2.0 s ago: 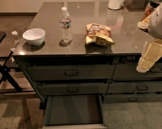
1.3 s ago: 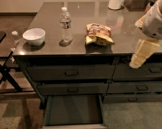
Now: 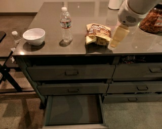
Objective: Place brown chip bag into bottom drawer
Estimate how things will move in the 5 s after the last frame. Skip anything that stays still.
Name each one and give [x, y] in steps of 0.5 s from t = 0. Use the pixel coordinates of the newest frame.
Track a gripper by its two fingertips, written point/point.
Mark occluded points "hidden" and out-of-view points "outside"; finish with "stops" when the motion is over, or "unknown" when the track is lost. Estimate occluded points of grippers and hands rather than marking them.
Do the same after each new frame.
brown chip bag: [99, 35] [99, 35] [99, 35] [99, 35] [99, 35] [99, 34] [99, 34] [99, 33] [100, 34] [100, 34] [104, 41]
robot gripper: [111, 48]/[112, 36] [102, 45]/[103, 33] [97, 43]/[98, 31] [96, 44]/[97, 32] [99, 49]/[100, 35] [100, 47]/[100, 35] [101, 44]/[101, 37] [101, 42]/[101, 38] [102, 41]/[102, 38] [102, 42]/[102, 39] [107, 48]/[106, 45]

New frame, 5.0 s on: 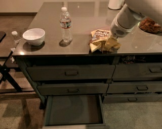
brown chip bag: [104, 41] [105, 44] [109, 53] [112, 60] [114, 62] [115, 74] [115, 85] [106, 94] [95, 104] [94, 105] [91, 104]
robot gripper: [107, 48]/[106, 45] [108, 51]/[107, 48] [112, 60]/[111, 56] [115, 67]/[115, 64] [117, 70]/[116, 66] [119, 82]/[118, 78] [119, 91]/[118, 87] [109, 99]/[109, 95] [98, 107]/[98, 104] [96, 108]/[96, 105] [93, 108]/[92, 105]

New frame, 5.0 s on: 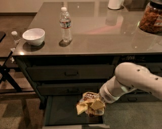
brown chip bag: [91, 104] [89, 105] [86, 106] [82, 107] [81, 108] [80, 110] [79, 112] [79, 112] [79, 112] [79, 113] [80, 112]
robot gripper: [93, 108]/[92, 105] [90, 107]/[90, 105] [87, 108]/[87, 106] [83, 110]/[83, 107] [82, 111]/[82, 109] [81, 113]/[81, 111] [79, 115]/[79, 112] [80, 115]/[80, 112] [80, 115]/[80, 112] [80, 115]/[79, 113] [81, 114]/[80, 112]

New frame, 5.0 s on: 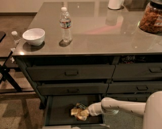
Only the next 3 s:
brown chip bag: [80, 112] [81, 110] [82, 108] [80, 107] [79, 107] [79, 108] [80, 109]
robot gripper: [81, 114]/[80, 112] [82, 112]/[81, 110] [82, 110]/[82, 108] [80, 110]/[80, 107] [80, 110]/[79, 107] [79, 110]/[79, 107] [77, 112]/[79, 104]

